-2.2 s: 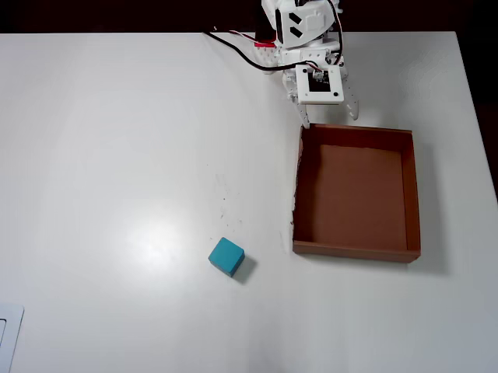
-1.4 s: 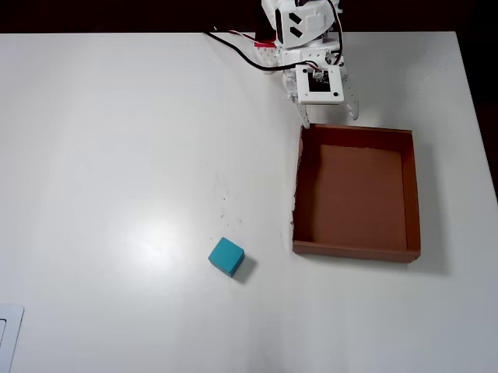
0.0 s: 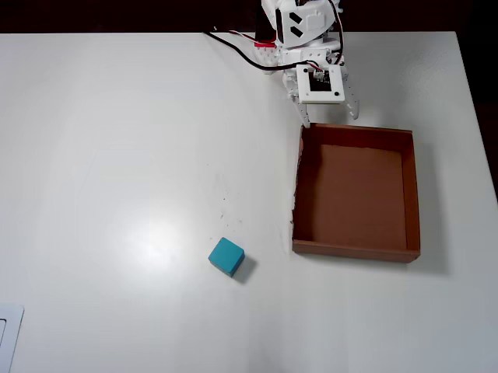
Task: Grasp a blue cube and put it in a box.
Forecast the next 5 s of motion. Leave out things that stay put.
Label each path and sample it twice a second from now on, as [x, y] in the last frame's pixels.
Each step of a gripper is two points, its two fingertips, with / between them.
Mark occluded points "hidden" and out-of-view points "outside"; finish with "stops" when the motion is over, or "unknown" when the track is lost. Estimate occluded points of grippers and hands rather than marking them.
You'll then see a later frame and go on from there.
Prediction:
gripper: [319, 111]/[311, 124] [315, 114]/[307, 124] [306, 117]/[288, 129] [273, 155]/[241, 165] [236, 203]/[202, 210] [233, 231]/[203, 239] [232, 248]/[208, 255] [238, 254]/[221, 260] [240, 263]/[232, 266] [242, 261]/[239, 262] [241, 260]/[238, 261]

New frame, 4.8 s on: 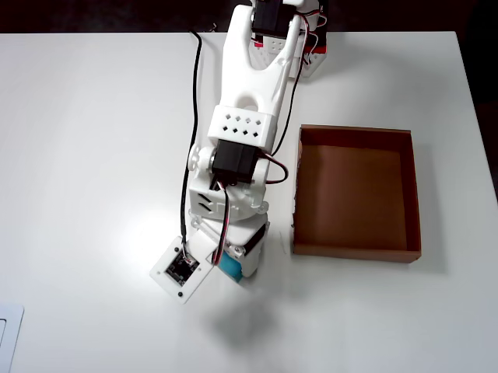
blue cube: [231, 263] [242, 251] [318, 205] hidden hidden hidden hidden hidden [358, 184] stops
gripper: [241, 262]/[239, 263] [252, 250]/[250, 251] [321, 203]/[318, 204] [377, 165]/[375, 167] [370, 170]/[369, 172] [361, 181]/[360, 182] [359, 181]/[353, 187] [360, 177]/[340, 196] [360, 156]/[340, 176] [364, 134]/[347, 149] [352, 122]/[338, 132]

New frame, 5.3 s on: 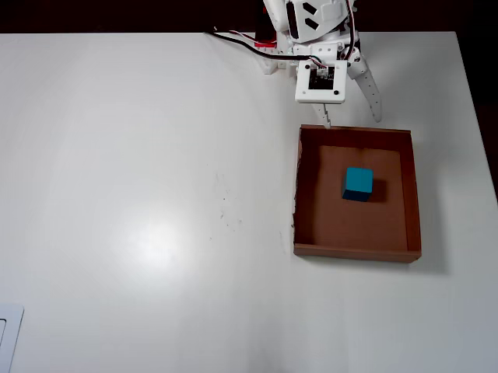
gripper: [346, 125]/[333, 134] [340, 132]/[330, 138] [334, 126]/[326, 132] stops

